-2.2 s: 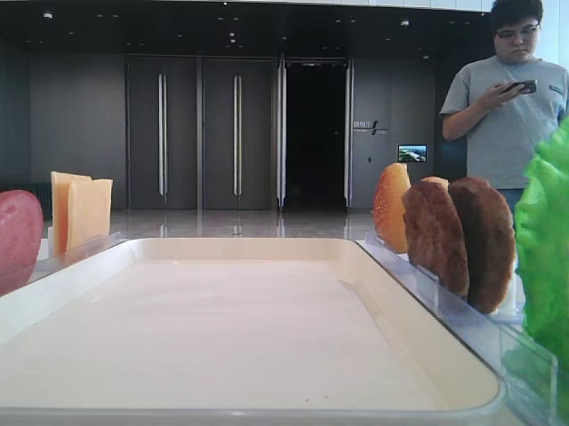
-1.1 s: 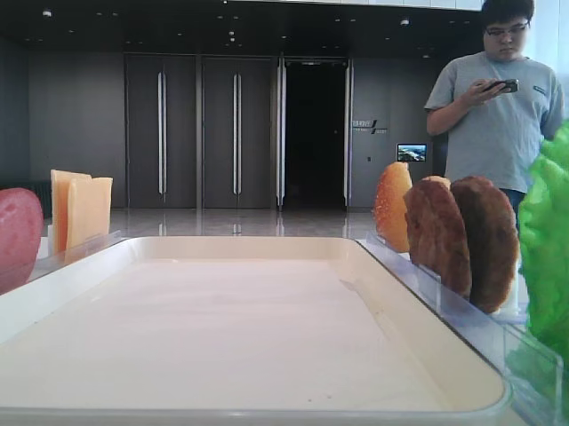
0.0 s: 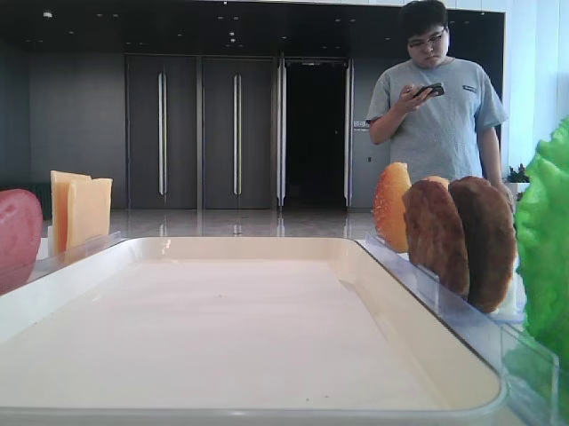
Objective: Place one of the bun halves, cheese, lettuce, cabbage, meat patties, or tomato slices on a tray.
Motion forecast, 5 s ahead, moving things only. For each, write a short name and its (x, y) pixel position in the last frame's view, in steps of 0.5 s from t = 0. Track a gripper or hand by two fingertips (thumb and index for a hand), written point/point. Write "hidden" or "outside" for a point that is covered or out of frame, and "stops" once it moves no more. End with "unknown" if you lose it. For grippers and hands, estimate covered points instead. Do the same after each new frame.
toasted bun half: hidden hidden hidden hidden hidden hidden (0, 140) (0, 103) (19, 65) (212, 25) (276, 16)
human hand on the left: (414, 86)/(431, 90) (436, 87)/(453, 91) (465, 88)/(480, 94) (495, 90)/(508, 98) (512, 91)/(522, 98) (505, 96)/(515, 104) (501, 97)/(511, 107) (494, 94)/(505, 102) (492, 94)/(502, 101) (499, 90)/(509, 96) (488, 88)/(501, 93)

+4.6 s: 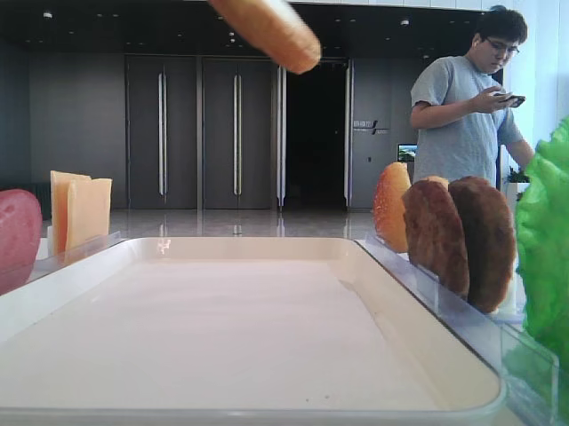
toasted bun half: (256, 16) (279, 21) (251, 157) (228, 268) (223, 276) (220, 284) (217, 292) (215, 294) (213, 297) (213, 320) (213, 342)
human hand on the left: (501, 89)/(511, 94) (485, 88)/(499, 92) (484, 87)/(498, 91) (482, 85)/(496, 90) (472, 83)/(492, 89) (465, 84)/(481, 89) (457, 85)/(471, 89) (453, 85)/(467, 88) stops
human hand on the right: outside (513, 204)/(523, 206) outside outside outside outside outside outside (461, 59)/(451, 53) (461, 60)/(454, 53) (463, 60)/(458, 52)
robot's left gripper: outside (252, 3)/outside (224, 157)/(238, 134) (218, 260)/(234, 240) (212, 268)/(227, 249) (205, 274)/(221, 256) (206, 290)/(221, 273) (190, 297)/(221, 263) (160, 252)/(202, 206) (144, 161)/(184, 113) (88, 79)/(132, 31)

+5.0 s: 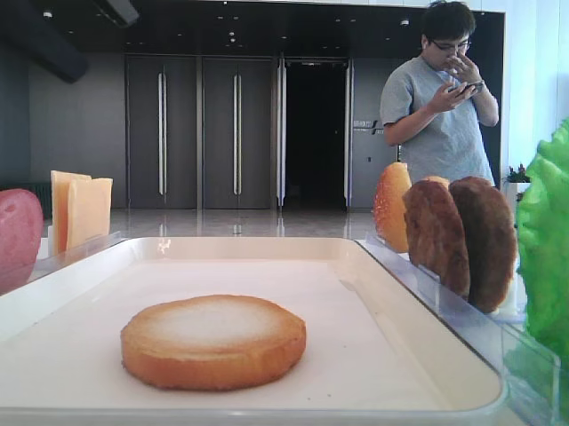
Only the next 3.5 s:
human hand on the left: (452, 83)/(466, 84) (448, 83)/(462, 87) (453, 85)/(467, 88) (461, 86)/(475, 88) (469, 86)/(482, 88) (477, 86)/(489, 89) (480, 86)/(491, 89) (482, 86)/(492, 90)
human hand on the right: (462, 60)/(457, 52) (468, 60)/(467, 50) (467, 59)/(470, 48) outside outside outside outside (492, 91)/(500, 95)
robot's left gripper: (94, 83)/(137, 34) outside/(24, 20) outside outside outside outside outside outside

